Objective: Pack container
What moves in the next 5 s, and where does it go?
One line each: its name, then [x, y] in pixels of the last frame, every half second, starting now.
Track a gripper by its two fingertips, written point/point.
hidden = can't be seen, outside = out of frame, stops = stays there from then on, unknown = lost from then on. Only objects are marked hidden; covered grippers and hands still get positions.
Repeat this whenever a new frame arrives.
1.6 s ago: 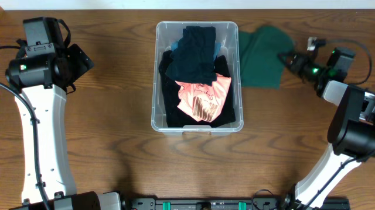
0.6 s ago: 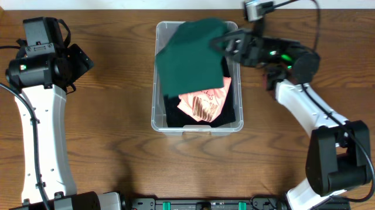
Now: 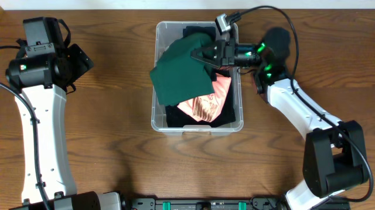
dark green folded garment: [183, 70] [188, 64] [193, 58] [196, 55] [194, 57] [192, 59] [191, 60] stops
robot's right gripper: [191, 55]/[191, 55] [200, 55]/[200, 55] [204, 46]/[204, 46] [205, 47]/[222, 44] [222, 35]/[243, 32] [198, 36]/[198, 36] [193, 52]/[193, 52] [197, 48]/[197, 48] [183, 42]/[183, 42] [181, 61]/[181, 61] [214, 35]/[214, 35]

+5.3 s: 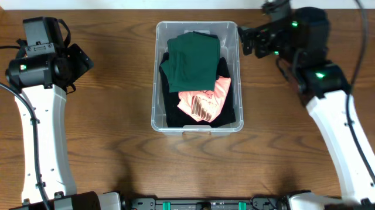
robot's left gripper: [52, 81]/[80, 61] [52, 81]/[80, 61] [52, 81]/[80, 61] [52, 81]/[80, 61] [52, 81]/[80, 61] [52, 81]/[80, 61] [52, 81]/[80, 61] [52, 81]/[80, 61] [50, 83]/[79, 63] [60, 100]/[96, 88] [94, 127]/[125, 123]
robot's right gripper: [239, 27]/[272, 16] [250, 44]/[285, 32] [291, 55]/[334, 50] [284, 98]/[321, 98] [281, 125]/[314, 127] [275, 126]/[305, 130] stops

